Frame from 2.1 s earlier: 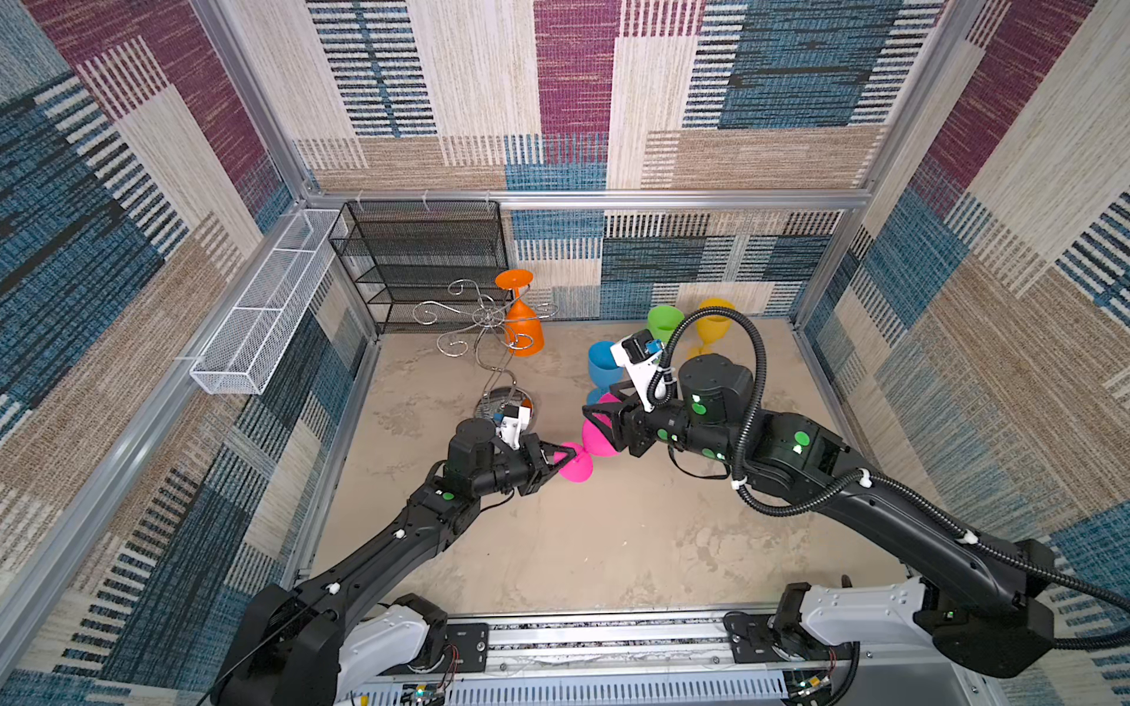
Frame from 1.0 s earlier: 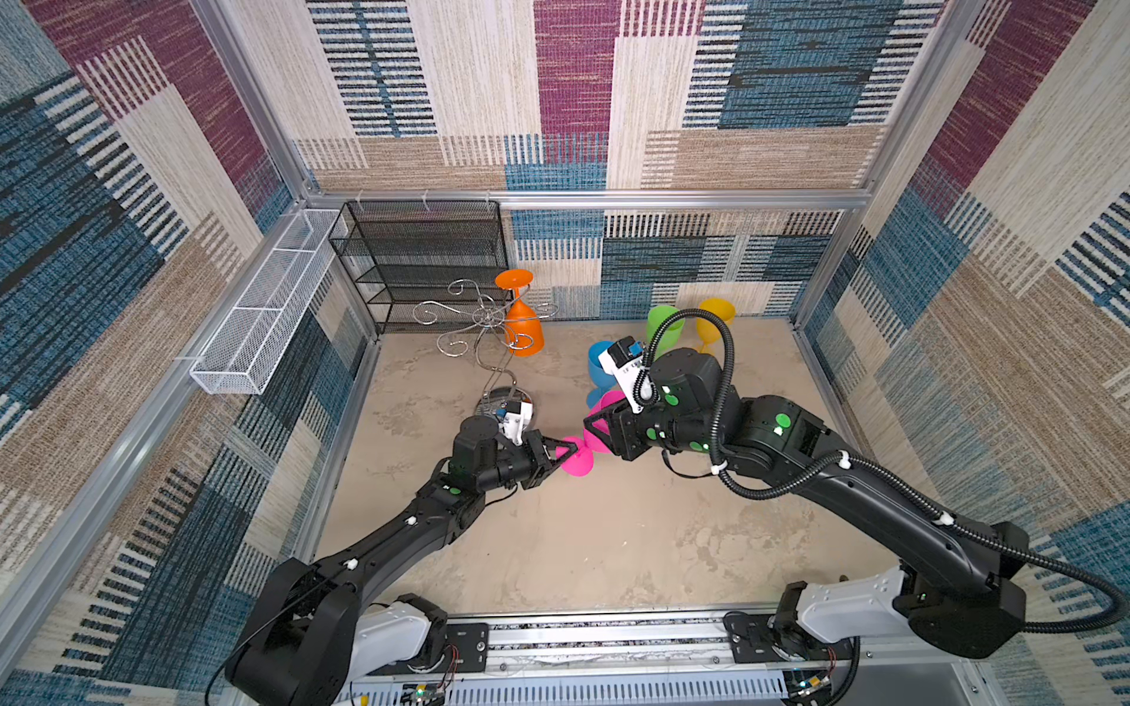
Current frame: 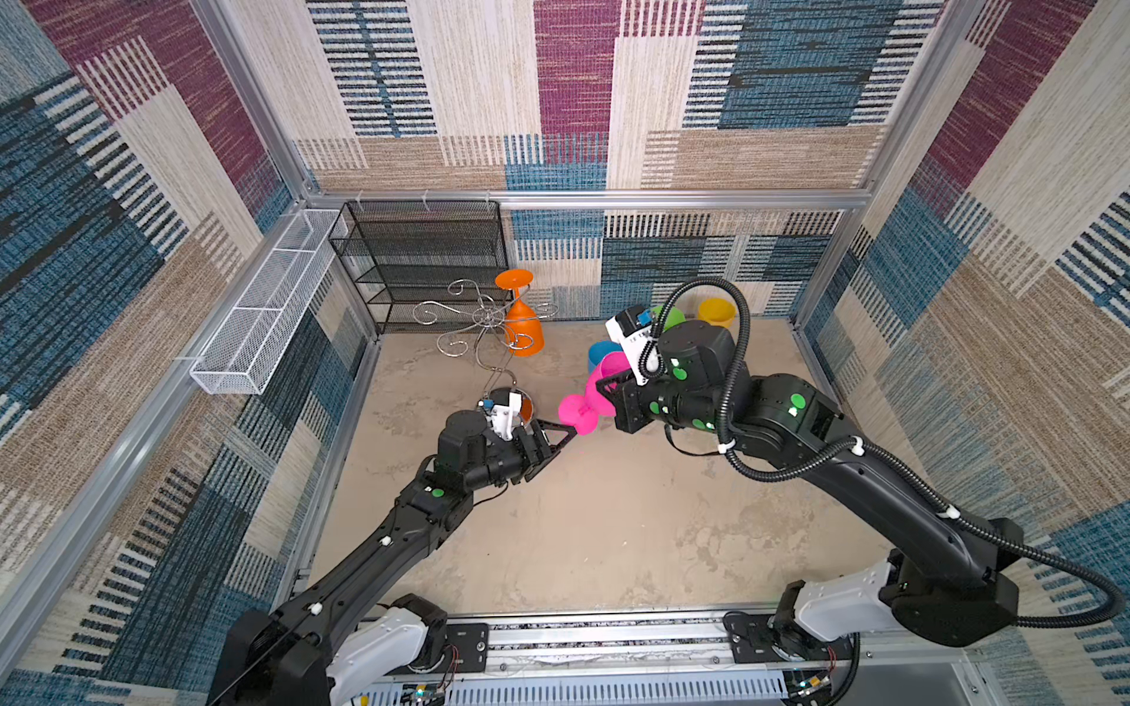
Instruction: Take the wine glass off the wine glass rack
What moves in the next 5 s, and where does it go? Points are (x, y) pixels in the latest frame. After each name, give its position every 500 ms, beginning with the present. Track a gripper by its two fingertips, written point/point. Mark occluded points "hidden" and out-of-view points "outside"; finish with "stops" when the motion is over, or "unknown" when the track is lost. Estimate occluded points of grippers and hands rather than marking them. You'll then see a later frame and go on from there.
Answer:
pink wine glass: (602, 388) (642, 335) (655, 300) (642, 295) (635, 303) (632, 324) (630, 338) (631, 347) stops
robot's left gripper: (559, 448)/(575, 431) (537, 463)/(563, 447) (528, 476)/(557, 462) (527, 480)/(557, 466) (531, 477)/(560, 462) (534, 475)/(563, 460) (536, 475)/(565, 460) (539, 475)/(567, 461) (540, 473)/(568, 458) (538, 468)/(567, 455) (504, 453)/(538, 446)
robot's right gripper: (598, 385)/(600, 384) (650, 330)/(652, 330) (640, 279)/(642, 279) (630, 294)/(631, 294) (624, 296)/(625, 295) (615, 316)/(616, 316) (612, 328)/(614, 328) (613, 331)/(618, 329) (612, 329)/(621, 326) (620, 302)/(638, 297) (631, 303)/(662, 298)

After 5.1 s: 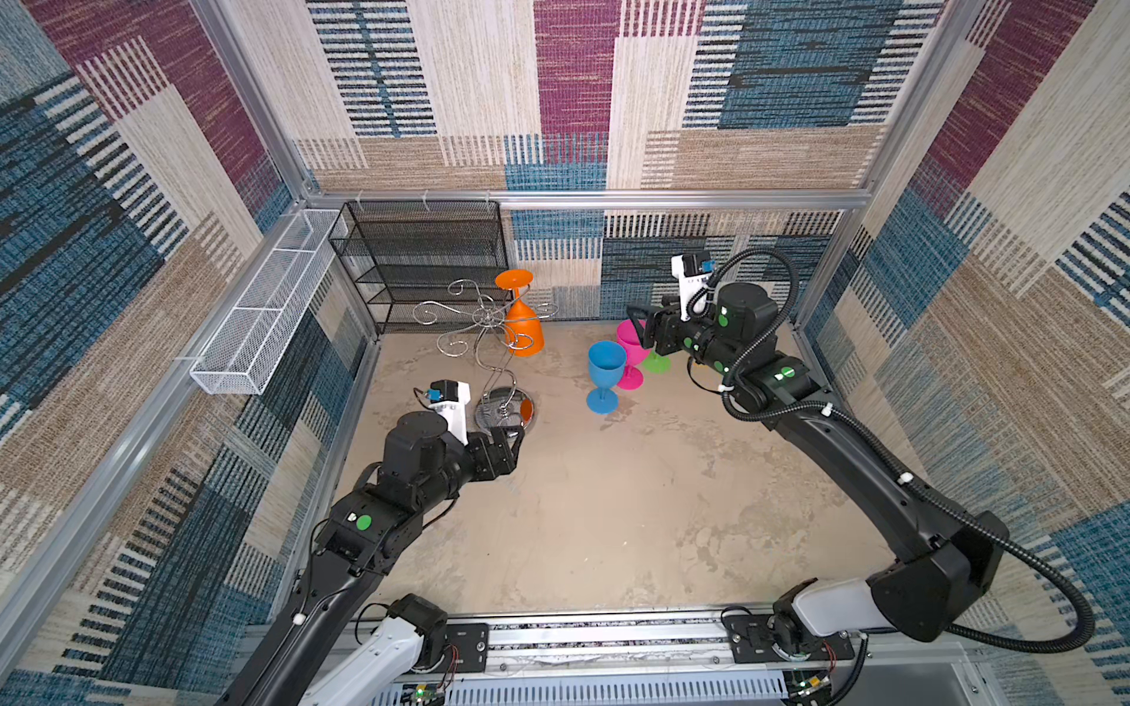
robot's left gripper: (484, 435)/(522, 430) (432, 394)/(480, 386) (414, 377)/(461, 365) (394, 368)/(438, 352) (399, 376)/(436, 356) (417, 419)/(452, 398) (423, 424)/(457, 403) (419, 403)/(453, 383) (408, 356)/(452, 347) (429, 353)/(476, 354) (419, 341)/(467, 344)
robot's right gripper: (629, 308)/(662, 300) (626, 324)/(659, 311) (631, 325)/(663, 312) (621, 332)/(653, 319) (551, 360)/(580, 345) (496, 350)/(525, 337) (443, 365)/(473, 348) (472, 348)/(506, 332) (541, 350)/(574, 337) (564, 353)/(598, 341) (569, 350)/(603, 337)

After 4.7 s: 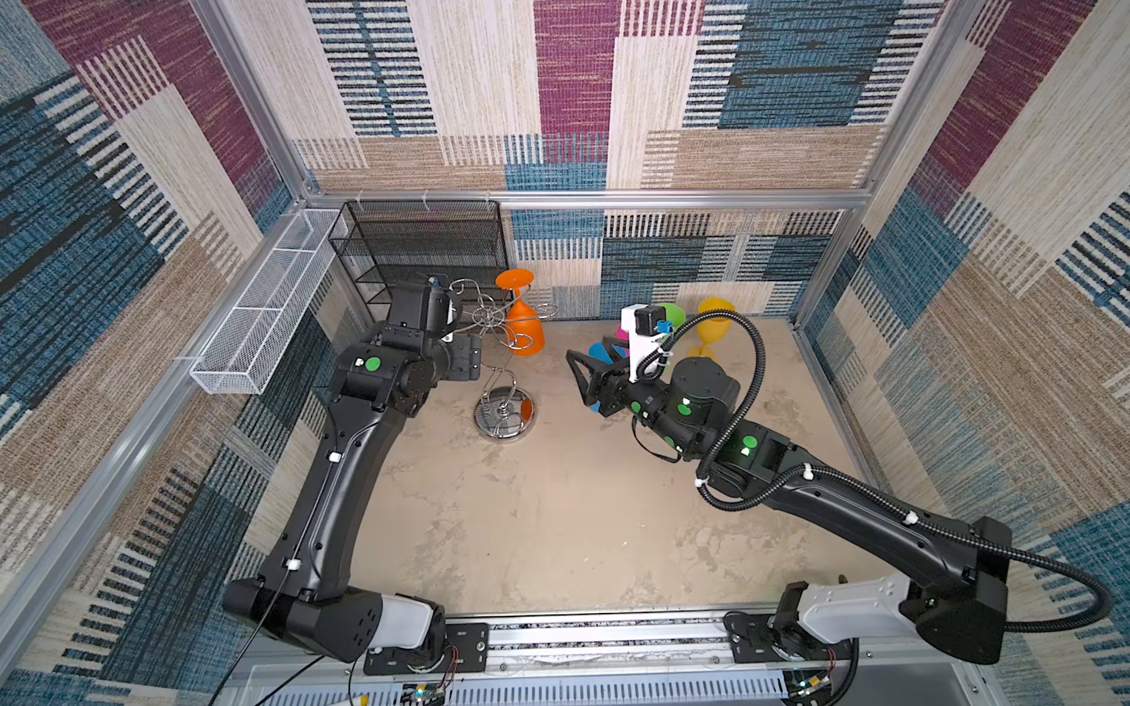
orange wine glass: (521, 318) (527, 323) (534, 329) stops
robot's left gripper: (425, 348)/(472, 351) (410, 341)/(458, 343) (387, 347)/(434, 343) (385, 336)/(429, 328) (383, 341)/(428, 332) (360, 332)/(411, 322) (443, 320)/(489, 331) (484, 344)/(523, 370) stops
robot's right gripper: (568, 354)/(602, 341) (564, 352)/(598, 340) (554, 350)/(587, 337) (547, 356)/(578, 344) (543, 352)/(575, 342) (542, 325)/(571, 321) (568, 304)/(588, 314) (562, 306)/(572, 323) (561, 299)/(566, 317) (554, 290)/(556, 300) (557, 296)/(558, 297)

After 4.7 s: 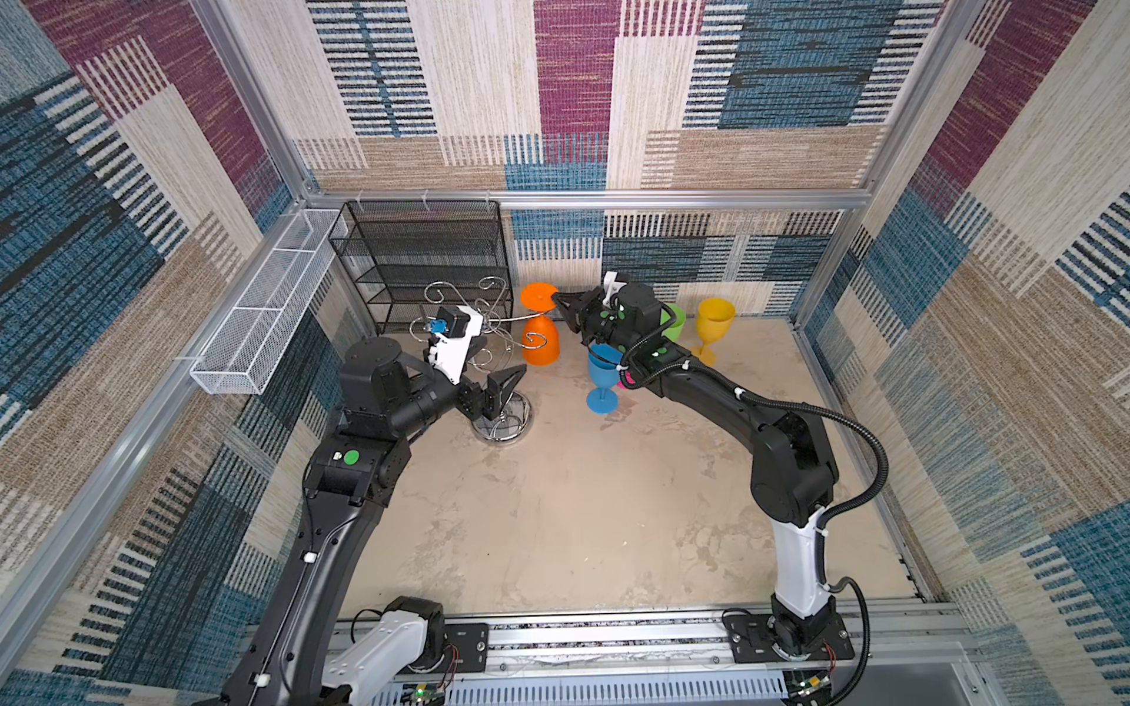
orange wine glass: (540, 325) (543, 331) (546, 338) (544, 338) (537, 334) (531, 329) (542, 320) (558, 311) (584, 307) (630, 302) (715, 322)
robot's left gripper: (486, 340)/(524, 367) (484, 340)/(522, 366) (484, 340)/(522, 366) (483, 341)/(521, 366) (481, 339)/(519, 365) (478, 338)/(517, 363) (480, 338)/(518, 363) (481, 338)/(519, 362) (481, 339)/(519, 362) (492, 343)/(529, 367) (555, 370)/(589, 405)
robot's right gripper: (554, 294)/(554, 297) (558, 294)/(558, 295) (558, 305)/(558, 306) (556, 318)/(557, 319) (542, 320)/(543, 321) (537, 301)/(537, 302) (553, 297)/(553, 298) (571, 285)/(571, 286) (600, 281)/(601, 282) (645, 282)/(645, 283) (715, 319)/(716, 319)

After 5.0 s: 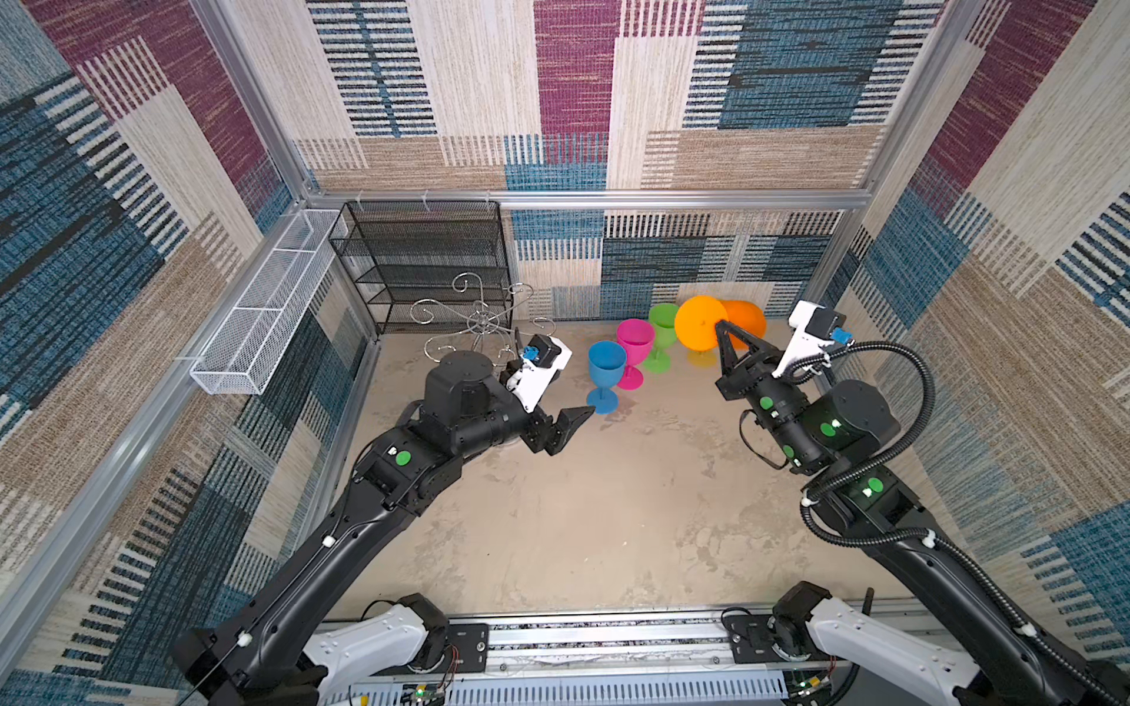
orange wine glass: (720, 323) (704, 345) (688, 367) (660, 384) (635, 402) (615, 421) (592, 438) (578, 443) (570, 441) (563, 438) (560, 437)
robot's left gripper: (558, 373)/(592, 408) (598, 448)/(635, 471) (554, 469)/(594, 467) (553, 493)/(581, 470) (550, 494)/(565, 465) (546, 490)/(553, 457) (556, 487)/(559, 458) (560, 490)/(562, 465) (560, 482)/(560, 479) (552, 474)/(552, 471) (546, 471)/(546, 469)
robot's right gripper: (717, 323)/(719, 323) (722, 376)/(723, 376) (684, 394)/(686, 393) (629, 426)/(630, 425) (605, 462)/(606, 460) (590, 487)/(591, 485) (576, 502)/(576, 501) (566, 507)/(566, 505) (559, 504)/(560, 502) (559, 505)/(566, 478) (587, 448)/(617, 414)

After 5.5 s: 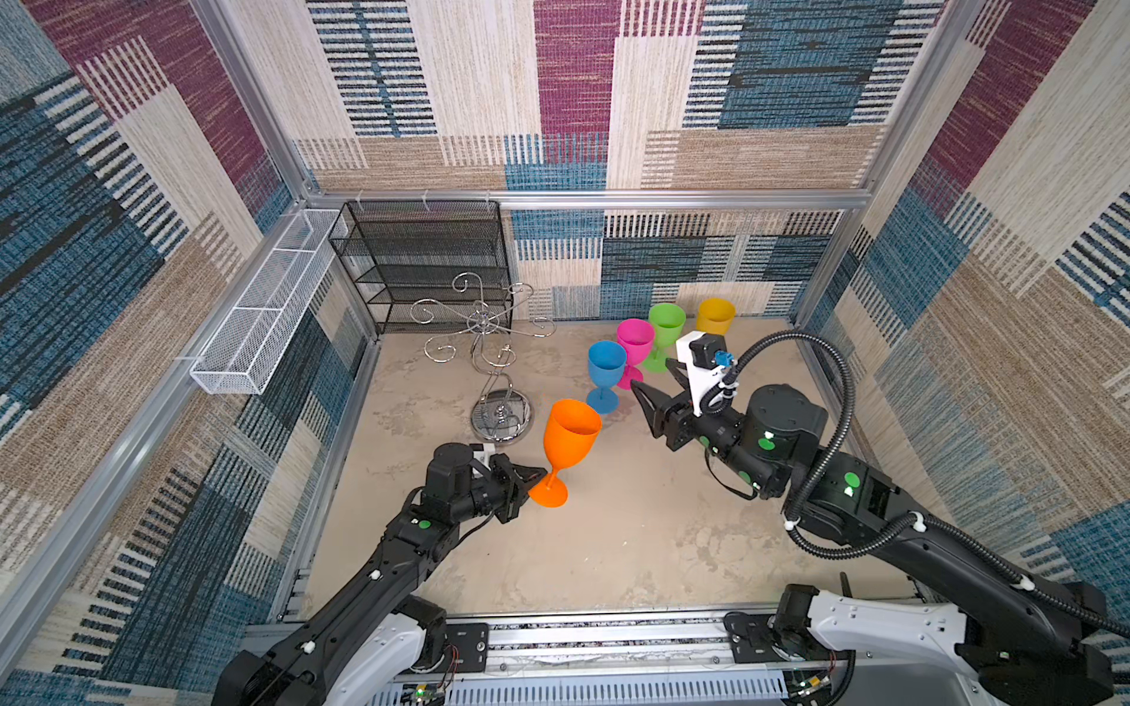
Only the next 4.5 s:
orange wine glass: (567, 445) (570, 447) (573, 449) (574, 450) (574, 450) (574, 450) (573, 451) (571, 452) (570, 450) (590, 432)
robot's left gripper: (545, 473)/(545, 471) (539, 468)/(540, 466) (538, 467)/(540, 465) (539, 465)/(540, 463) (539, 465)/(540, 463) (539, 464)/(541, 462) (538, 465)/(540, 463) (539, 465)/(540, 463) (536, 465)/(540, 459) (518, 475)/(539, 447)
robot's right gripper: (631, 383)/(664, 364) (623, 380)/(648, 366) (591, 406)/(607, 394) (568, 427)/(583, 413) (561, 436)/(574, 423) (579, 416)/(593, 403) (570, 436)/(584, 422) (563, 454)/(574, 442) (565, 450)/(567, 449) (582, 433)/(584, 432)

